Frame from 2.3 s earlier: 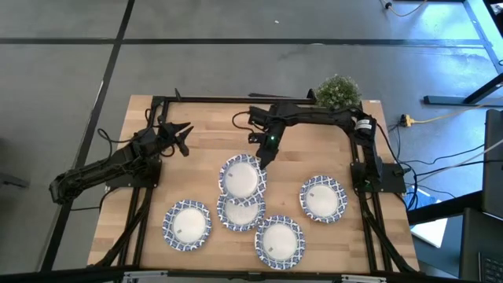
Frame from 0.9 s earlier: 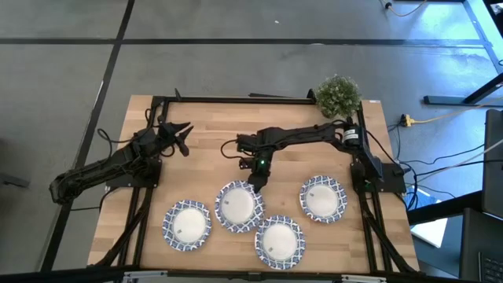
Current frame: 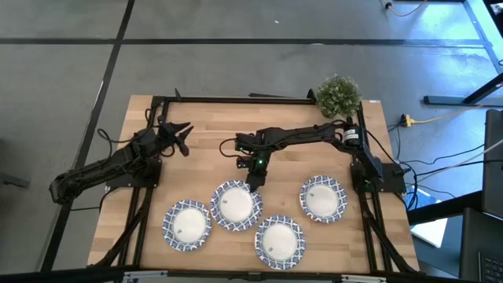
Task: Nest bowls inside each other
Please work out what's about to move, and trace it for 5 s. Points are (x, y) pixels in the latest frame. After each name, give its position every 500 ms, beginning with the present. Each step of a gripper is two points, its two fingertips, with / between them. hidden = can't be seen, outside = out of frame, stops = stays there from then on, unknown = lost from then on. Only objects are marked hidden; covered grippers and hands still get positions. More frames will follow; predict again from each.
robot's right gripper: (251, 194)/(251, 192) (251, 194)/(251, 193) (250, 190)/(250, 189) (247, 188)/(249, 182) (233, 163)/(232, 155) (246, 135)/(244, 125) (278, 146)/(278, 136) (298, 178)/(295, 169) (304, 195)/(298, 185) (302, 190)/(298, 179) (316, 205)/(309, 197)

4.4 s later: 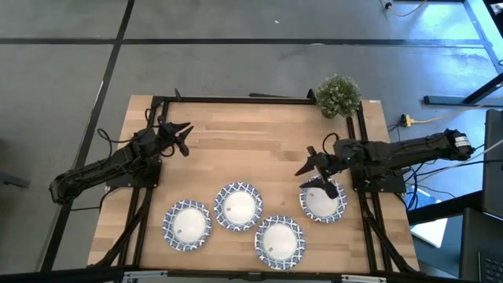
robot's right gripper: (300, 188)/(295, 177) (316, 205)/(309, 197) (316, 205)/(310, 198) (312, 203)/(310, 195) (319, 216)/(317, 208) (320, 230)/(319, 222) (316, 226)/(316, 219) (320, 220)/(320, 212) (321, 220)/(321, 213) (321, 221)/(321, 213) (320, 218)/(320, 217)

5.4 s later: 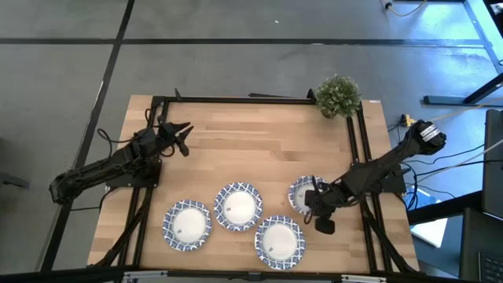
blue patterned paper bowl: (311, 197) (294, 188) (272, 181) (250, 184) (237, 198) (239, 206) stops
robot's right gripper: (314, 216)/(314, 216) (299, 202)/(299, 202) (281, 197)/(281, 197) (256, 203)/(256, 203) (244, 217)/(244, 217) (247, 225)/(247, 223) (246, 229)/(244, 220) (254, 217)/(252, 207) (263, 211)/(262, 200) (277, 225)/(277, 215) (283, 224)/(284, 214)

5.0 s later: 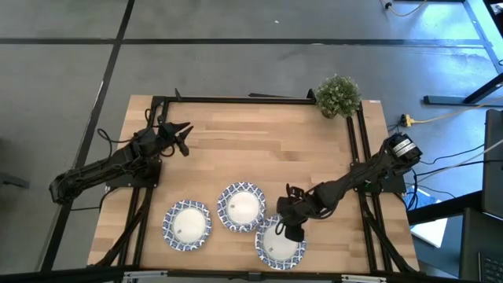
blue patterned paper bowl: (281, 242) (281, 242) (280, 242) (279, 241) (282, 238) (275, 222) (259, 205) (245, 204) (241, 209) stops
robot's right gripper: (283, 224)/(284, 214) (283, 224)/(284, 215) (284, 225)/(285, 216) (282, 221)/(282, 220) (284, 221)/(284, 221) (280, 205)/(280, 205) (261, 180)/(261, 180) (248, 182)/(248, 182) (242, 190)/(241, 187) (242, 192)/(241, 185) (251, 187)/(250, 179)

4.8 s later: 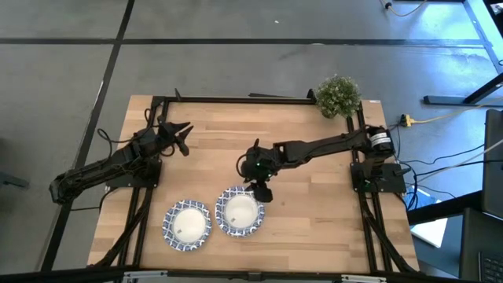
robot's left gripper: (191, 123)/(193, 126) (191, 122)/(193, 125) (192, 123)/(194, 126) (198, 132)/(199, 135) (195, 152)/(196, 155) (195, 172)/(196, 176) (189, 191)/(189, 195) (181, 199)/(182, 203) (180, 201)/(181, 205) (179, 202)/(181, 206) (183, 205)/(184, 206)
robot's right gripper: (245, 191)/(244, 184) (267, 174)/(266, 166) (290, 164)/(290, 156) (292, 168)/(293, 161) (292, 167)/(292, 160) (290, 165)/(291, 157) stops

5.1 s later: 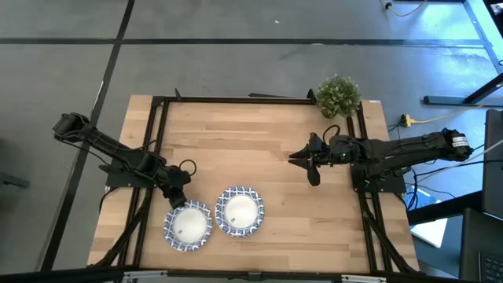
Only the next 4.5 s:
blue patterned paper bowl: (188, 225) (196, 219) (205, 213) (214, 208) (223, 208) (231, 208) (237, 208) (238, 206) (241, 209) (244, 214)
robot's left gripper: (184, 205)/(184, 206) (188, 204)/(188, 204) (193, 205)/(193, 205) (205, 191)/(205, 191) (216, 185)/(216, 185) (227, 189)/(227, 189) (227, 189)/(228, 190) (230, 184)/(231, 186) (231, 186)/(233, 189) (238, 180)/(239, 183)

